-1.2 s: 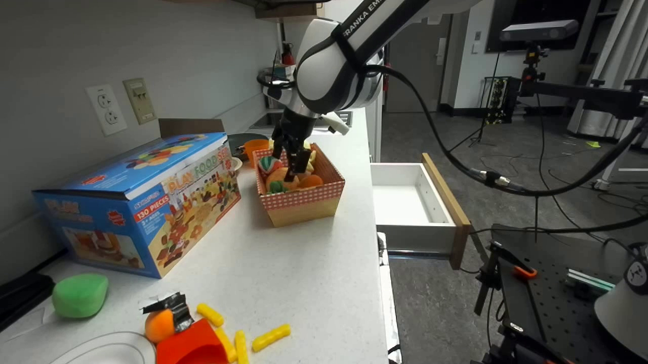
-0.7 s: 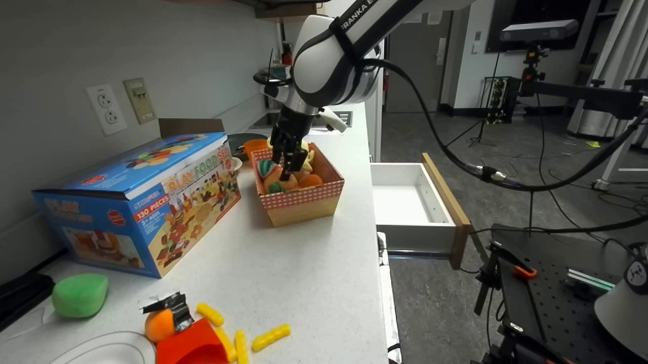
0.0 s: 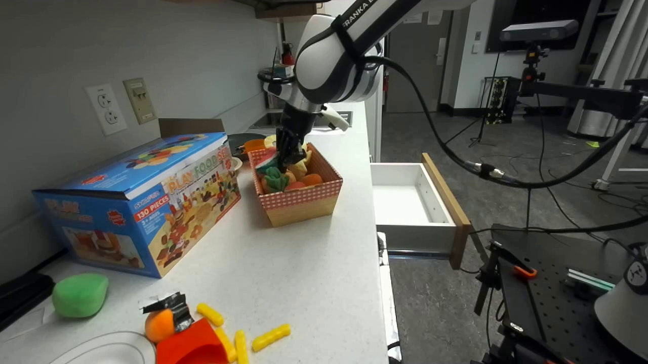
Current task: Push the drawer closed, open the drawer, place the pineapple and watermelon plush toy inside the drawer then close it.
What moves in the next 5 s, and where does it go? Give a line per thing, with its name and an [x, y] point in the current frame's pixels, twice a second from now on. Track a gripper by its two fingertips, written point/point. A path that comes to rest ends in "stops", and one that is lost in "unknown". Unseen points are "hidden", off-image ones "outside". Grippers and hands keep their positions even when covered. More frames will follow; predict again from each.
pineapple plush toy: [278, 178] [280, 174] [309, 154] [349, 145] [385, 164] [406, 199] [415, 212] [419, 212] stops
watermelon slice plush toy: [269, 163] [268, 154] [298, 128] [340, 114] [378, 133] [388, 180] [397, 193] [405, 191] [412, 188] stops
gripper: [281, 171]/[281, 171] [280, 164]/[280, 164] [295, 127]/[296, 128] [349, 126]/[349, 126] [385, 145]/[385, 145] [409, 163]/[409, 164] [413, 154]/[414, 167] [407, 140]/[410, 160] [408, 140]/[411, 161] [429, 154]/[435, 173] [459, 171]/[467, 189]

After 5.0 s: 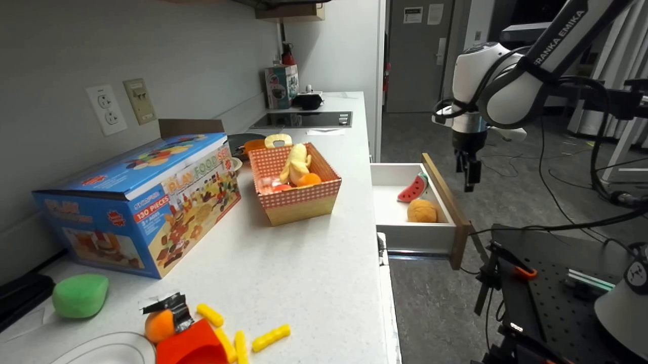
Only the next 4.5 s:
pineapple plush toy: [422, 212] [422, 212] [417, 212] [387, 211] hidden hidden hidden hidden hidden hidden
watermelon slice plush toy: [413, 188] [413, 188] [409, 188] [382, 187] hidden hidden hidden hidden hidden hidden
white drawer with wooden front: [417, 207] [417, 207] [411, 207] [377, 207] [346, 206] [336, 205] stops
gripper: [459, 171]/[467, 189] [461, 182]/[469, 201] [450, 191]/[455, 209] [420, 196]/[423, 214] [383, 196]/[383, 214] [389, 186]/[389, 205] [395, 165]/[396, 184] [397, 144]/[399, 163] [407, 138]/[409, 157] [407, 139]/[409, 158]

